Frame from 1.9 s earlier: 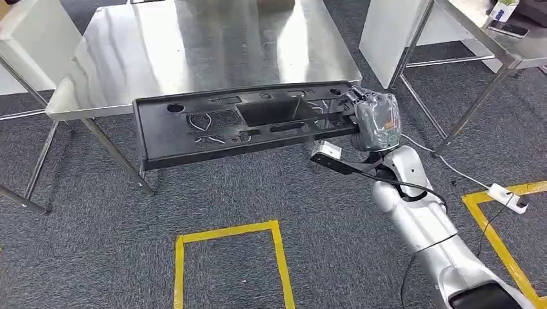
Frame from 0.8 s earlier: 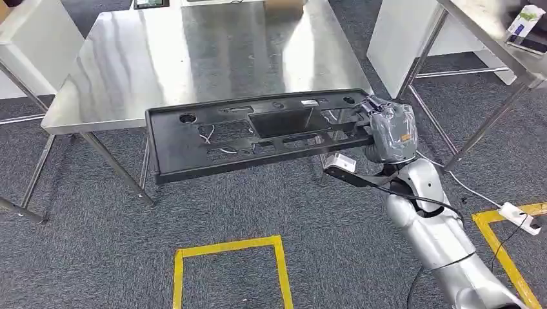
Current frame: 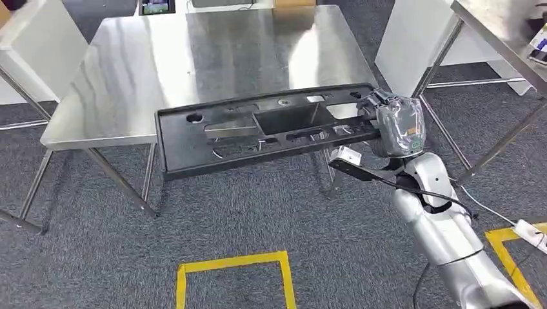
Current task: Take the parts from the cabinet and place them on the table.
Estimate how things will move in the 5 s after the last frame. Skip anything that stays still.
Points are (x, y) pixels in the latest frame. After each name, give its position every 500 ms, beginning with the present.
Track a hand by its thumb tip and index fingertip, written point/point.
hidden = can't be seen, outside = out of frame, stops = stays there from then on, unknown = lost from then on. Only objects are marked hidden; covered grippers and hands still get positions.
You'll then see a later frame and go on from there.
black plastic panel: (272, 129) (270, 124) (272, 122) (283, 119) (295, 119) (305, 119) (313, 118) (322, 117) (319, 128) (314, 140) (305, 139)
five-fingered robot hand: (364, 125)/(359, 105) (357, 121)/(352, 101) (357, 119)/(351, 99) (366, 120)/(360, 100) (371, 120)/(367, 101) (372, 121)/(370, 102) (372, 122)/(371, 103) (371, 124)/(373, 105) (367, 137)/(371, 117) (362, 152)/(366, 130) (343, 152)/(347, 115)

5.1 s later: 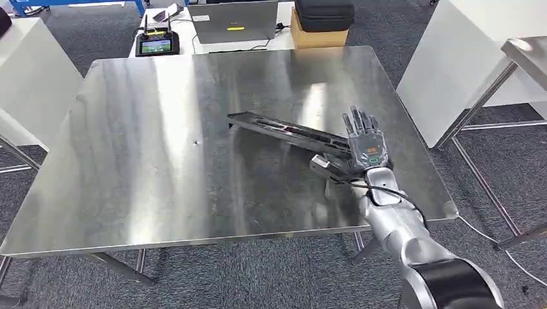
black plastic panel: (303, 139) (281, 157) (258, 174) (260, 188) (263, 191) (265, 191) (264, 187) (259, 171) (261, 150) (262, 128) (270, 106)
five-fingered robot hand: (340, 152)/(344, 114) (316, 139)/(328, 95) (293, 126)/(312, 76) (330, 101)/(360, 64) (346, 136)/(379, 91) (336, 178)/(366, 122) (324, 210)/(350, 147) (320, 215)/(343, 152) (316, 222)/(340, 156) (293, 227)/(312, 186) (278, 230)/(294, 213)

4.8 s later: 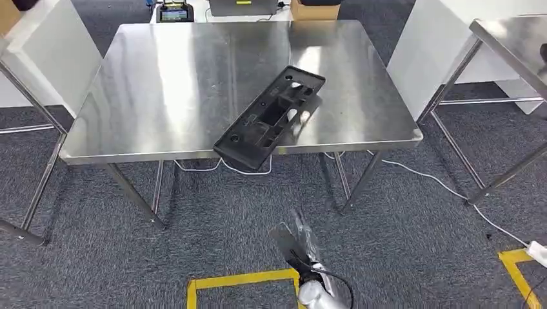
black plastic panel: (271, 114) (267, 94) (271, 75) (266, 59) (270, 45) (262, 38) (271, 27) (255, 23) (261, 15) (252, 8) (249, 3)
human hand on the left: outside outside outside outside (518, 306)/(510, 295) (503, 280)/(497, 271) (489, 256)/(483, 248) (466, 224)/(461, 219) (455, 205)/(451, 200) (439, 185)/(436, 181) (434, 180)/(431, 176)

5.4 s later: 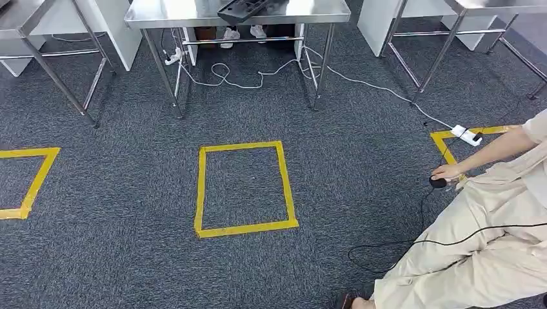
black plastic panel: (250, 3) (250, 3) (211, 4) (149, 16) (87, 27) (26, 38) hidden hidden hidden hidden hidden
human hand on the left: (432, 178)/(431, 175) (432, 178)/(431, 174) (404, 162)/(403, 159) (363, 155)/(362, 152) (322, 147)/(320, 145) (284, 137)/(281, 135) (249, 137)/(245, 134) (217, 146)/(213, 144) (177, 157)/(172, 156) (136, 170)/(130, 169) (97, 188)/(91, 187)
human hand on the right: outside outside (530, 281)/(538, 283) (488, 237)/(495, 238) (447, 192)/(452, 192) (406, 154)/(410, 152) (363, 142)/(366, 139) (323, 132)/(326, 131) (281, 128)/(285, 127) (239, 126)/(243, 125) (203, 129)/(206, 126)

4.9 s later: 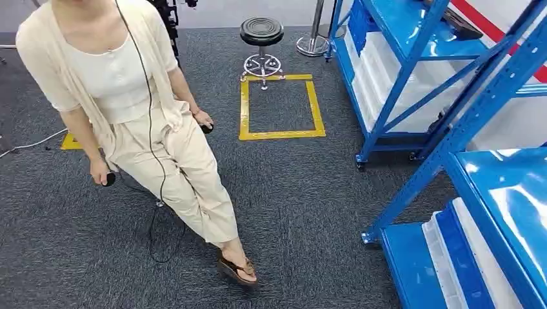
human hand on the left: (104, 184)/(97, 183) (62, 213)/(55, 214) (15, 249)/(6, 252) outside outside outside outside outside outside outside outside
human hand on the right: (209, 127)/(213, 125) (171, 139)/(174, 136) (127, 152)/(131, 149) (81, 178)/(84, 174) (38, 205)/(39, 201) outside outside outside outside outside outside

